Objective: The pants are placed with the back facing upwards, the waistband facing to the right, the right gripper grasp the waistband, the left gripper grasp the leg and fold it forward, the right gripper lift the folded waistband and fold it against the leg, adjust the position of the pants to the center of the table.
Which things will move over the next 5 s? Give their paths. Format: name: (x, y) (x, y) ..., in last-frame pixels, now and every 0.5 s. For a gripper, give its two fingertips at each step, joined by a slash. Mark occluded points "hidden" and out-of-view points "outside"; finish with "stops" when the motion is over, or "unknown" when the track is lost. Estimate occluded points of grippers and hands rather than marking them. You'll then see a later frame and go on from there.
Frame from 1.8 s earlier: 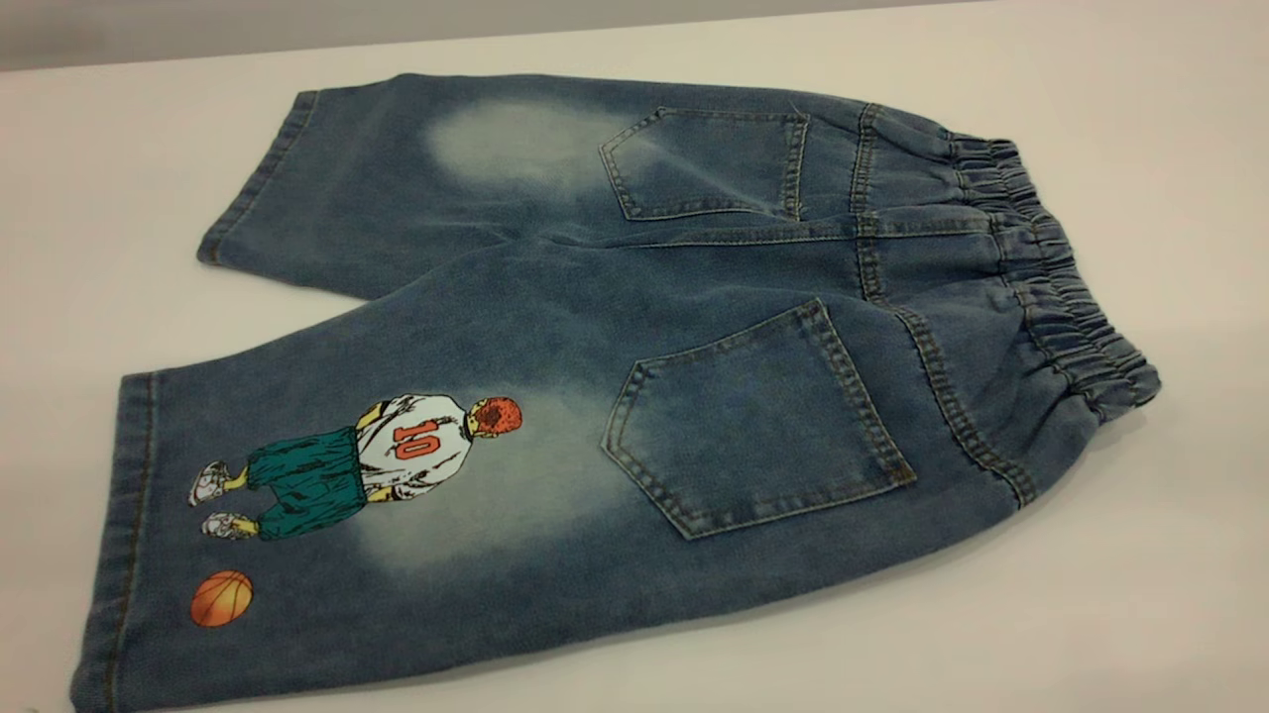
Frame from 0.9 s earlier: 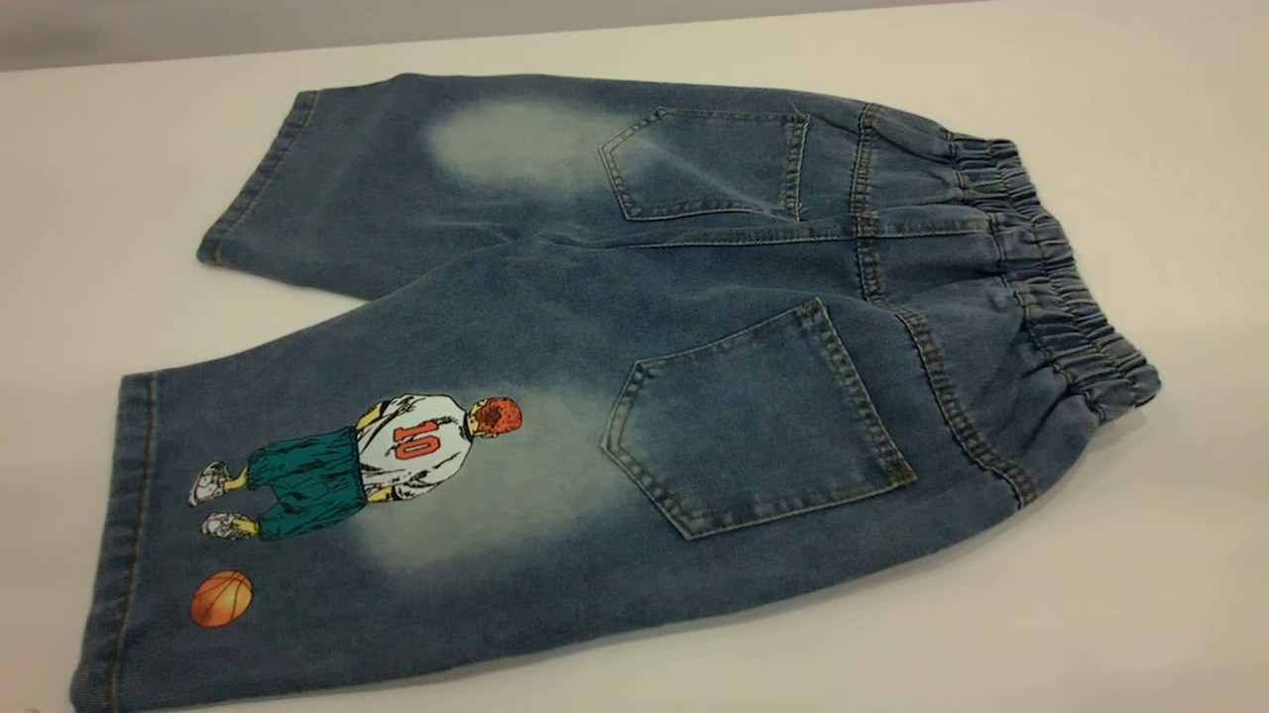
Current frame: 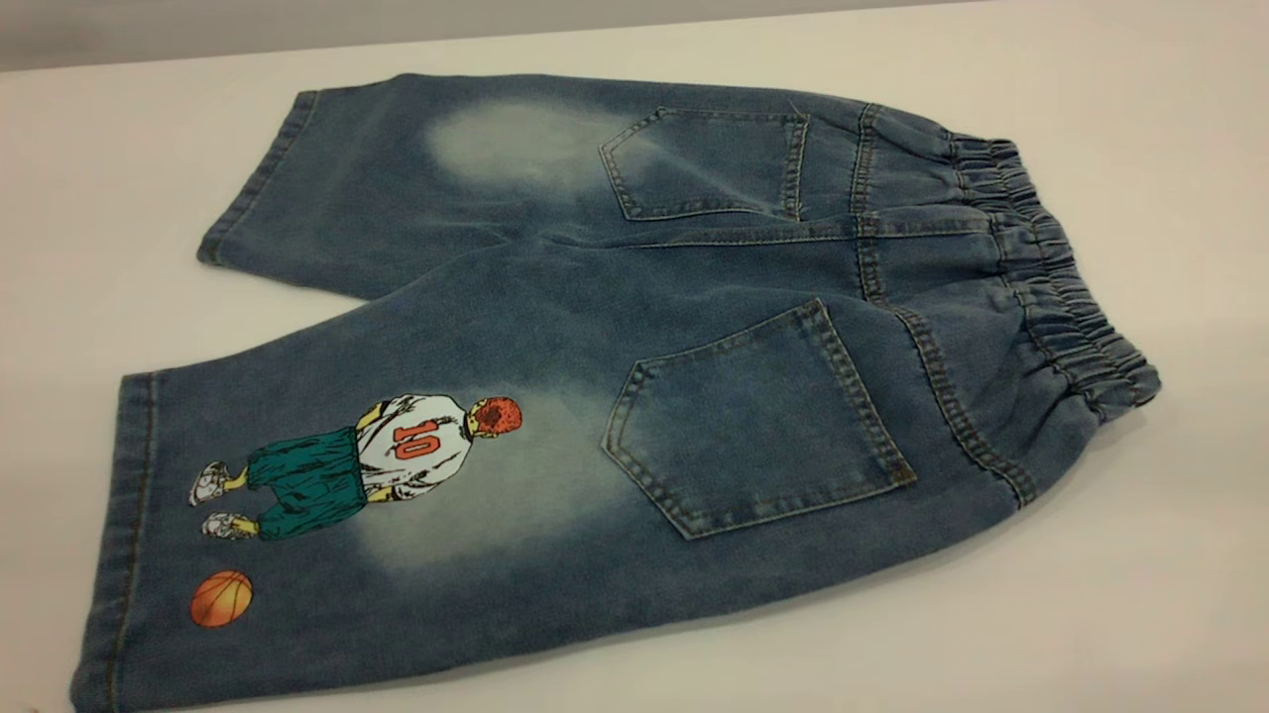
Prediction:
right gripper: outside outside outside outside outside outside (1231, 87)/(1267, 168) (1212, 208)/(1267, 293) (1171, 275)/(1232, 365) (1126, 299)/(1181, 393) (1093, 315)/(1137, 396)

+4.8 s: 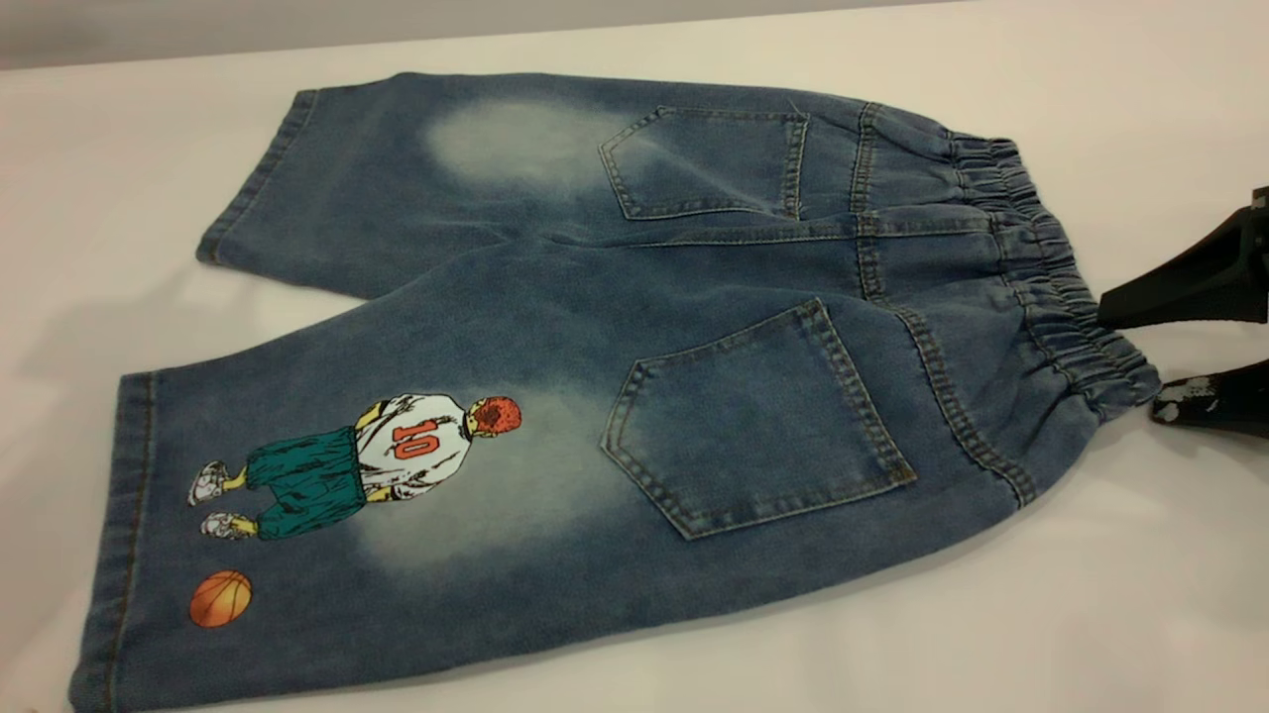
blue denim shorts: (601, 368) (597, 368) (593, 368) (596, 363) (606, 351) (615, 341) stops
left gripper: outside outside outside outside outside (89, 392)/(0, 416) (96, 535)/(0, 557) (156, 617)/(52, 632) (200, 669)/(99, 674) (212, 699)/(121, 705) (213, 704)/(158, 711)
right gripper: (1103, 311)/(1154, 408) (1082, 319)/(1118, 384) (1062, 326)/(1081, 360) (1058, 307)/(1067, 323) (1074, 253)/(1082, 269) (1087, 210)/(1095, 226) stops

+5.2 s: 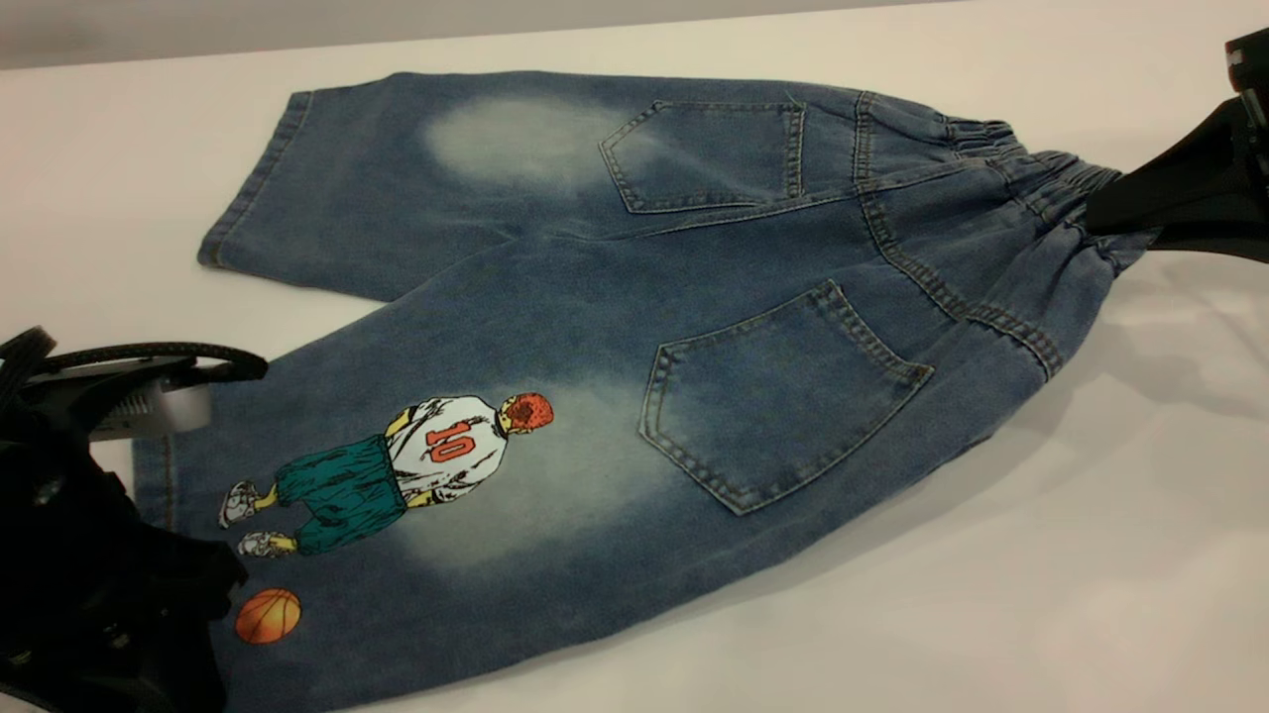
blue denim shorts: (615, 341) (618, 334) (622, 327) (623, 309) (613, 250) (603, 190) (601, 157) (605, 137) stops
left gripper: (212, 705)/(178, 711) (200, 653)/(170, 663) (188, 602)/(161, 614) (181, 521)/(158, 535) (194, 324)/(174, 338) (208, 127)/(191, 140) (289, 37)/(271, 48) (325, 0)/(305, 5) (296, 0)/(279, 0) (271, 19)/(256, 25) (254, 51)/(240, 65)
right gripper: (1085, 214)/(1092, 230) (1090, 193)/(1098, 209) (1096, 171)/(1104, 189) (1099, 142)/(1107, 158) (1093, 77)/(1102, 86) (1088, 13)/(1098, 14) outside outside (1005, 22)/(1015, 40) (1009, 16)/(1020, 33) (1015, 6)/(1027, 22)

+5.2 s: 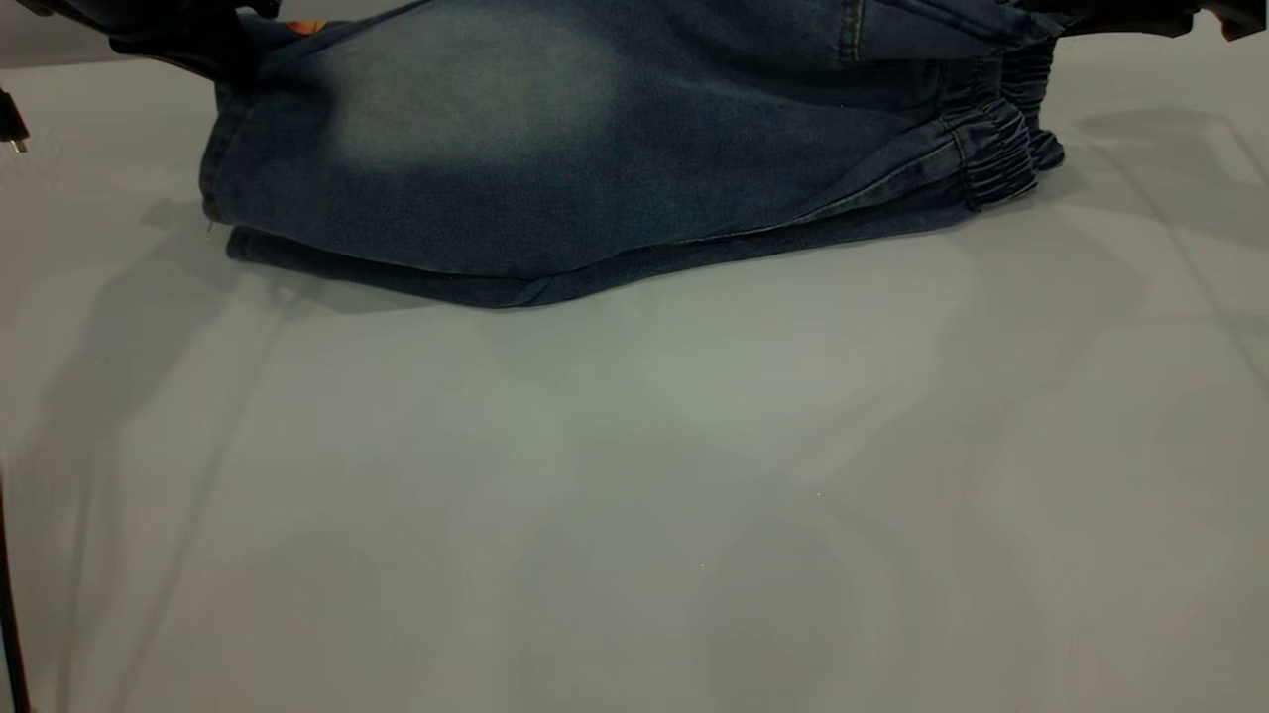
blue denim shorts: (609, 131) (585, 145) (585, 158) (585, 158) (585, 158) (579, 158) (575, 156) (575, 153) (571, 151) (555, 145) (541, 146)
left gripper: (256, 69)/(242, 83) (254, 56)/(231, 65) (268, 65)/(208, 64) (291, 61)/(208, 67) outside outside outside outside (634, 141)/(580, 99) (631, 174)/(582, 134) (599, 150)/(549, 107)
right gripper: (1017, 8)/(1035, 28) (1007, 0)/(1068, 46) (996, 6)/(1058, 57) (982, 84)/(1042, 151) (956, 95)/(1007, 166) (902, 87)/(943, 158) (896, 79)/(921, 102) (904, 49)/(924, 69) (904, 49)/(924, 69) outside outside

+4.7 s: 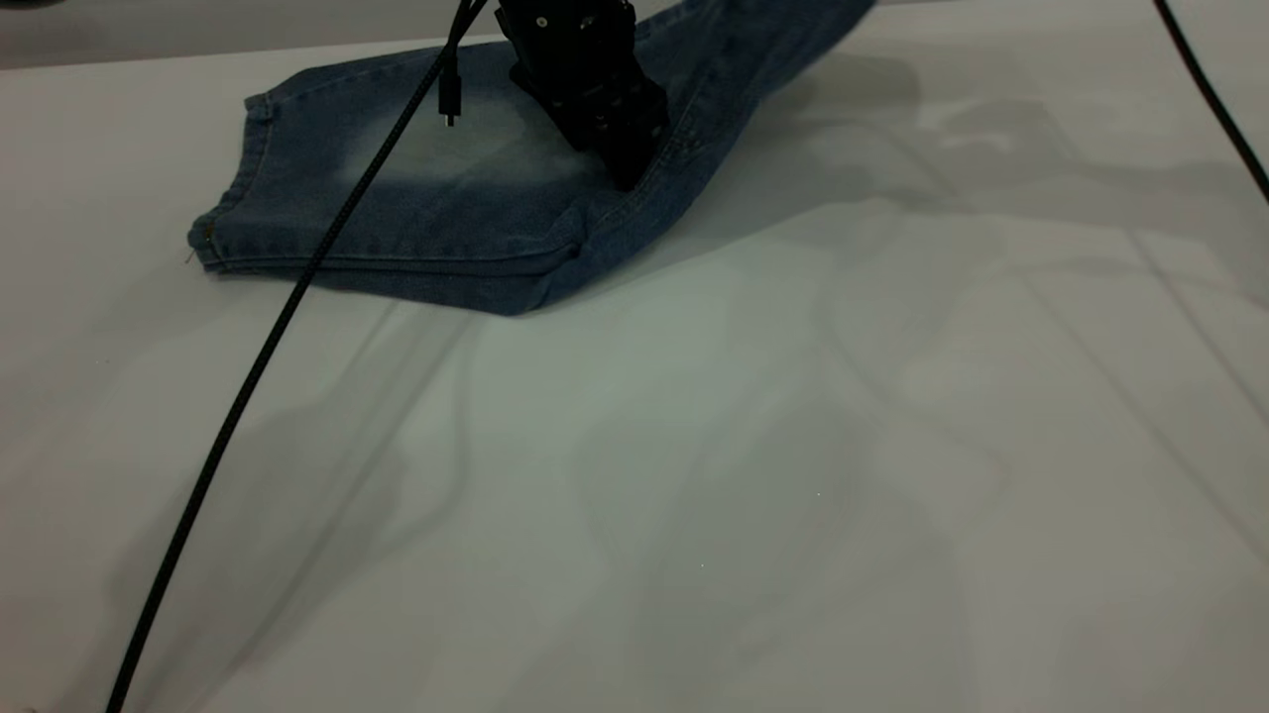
blue denim shorts: (549, 143) (536, 148) (523, 153) (523, 153) (520, 153) (504, 152) (475, 152) (464, 157) (457, 164) (441, 174) (419, 188)
left gripper: (631, 186)/(583, 147) (581, 130)/(529, 85) (531, 73)/(476, 24) (454, 88)/(388, 59) (440, 170)/(379, 141) (444, 195)/(383, 167) (445, 182)/(382, 154) (446, 162)/(381, 135) outside outside outside
right gripper: outside outside outside outside outside outside outside outside outside (369, 34)/(397, 59) (329, 74)/(364, 107)

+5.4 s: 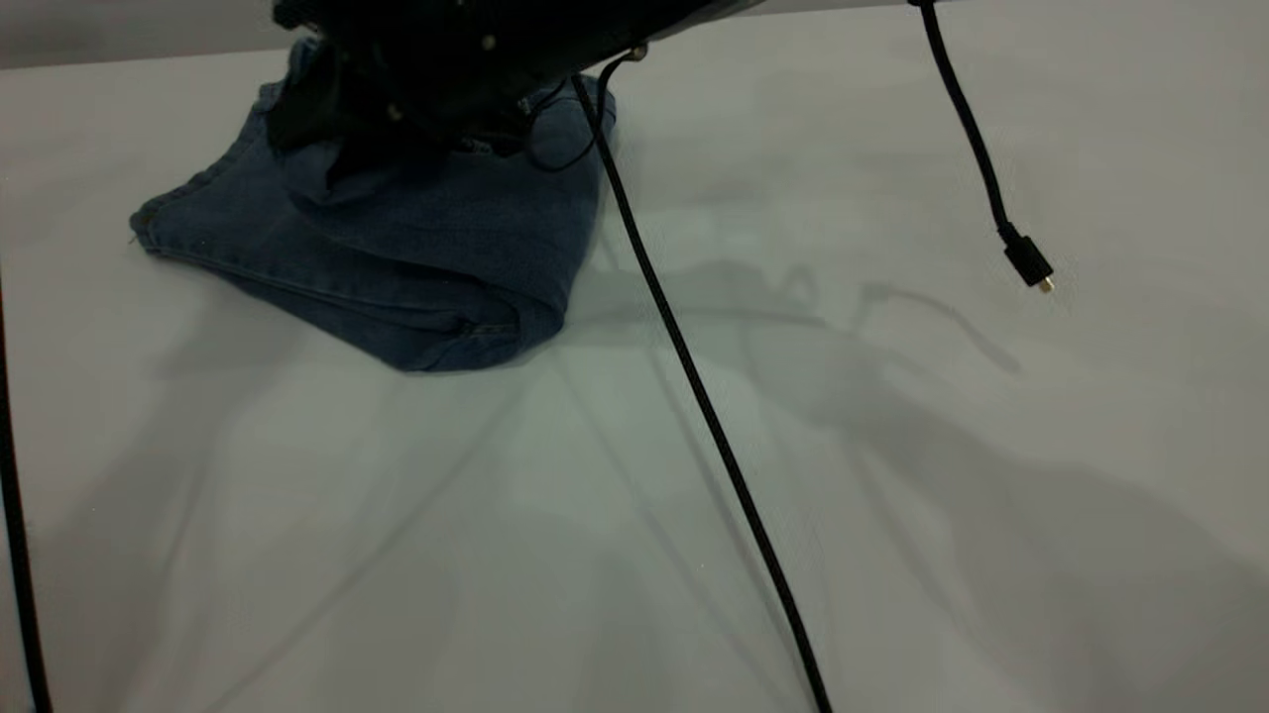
left gripper: outside outside outside outside outside outside (587, 33)/(521, 15) (574, 87)/(505, 62) (560, 142)/(489, 109) (469, 117)/(399, 81) (316, 86)/(243, 46)
right gripper: (272, 131)/(317, 174) (211, 119)/(317, 191) (270, 75)/(373, 137) outside outside outside outside outside outside outside outside

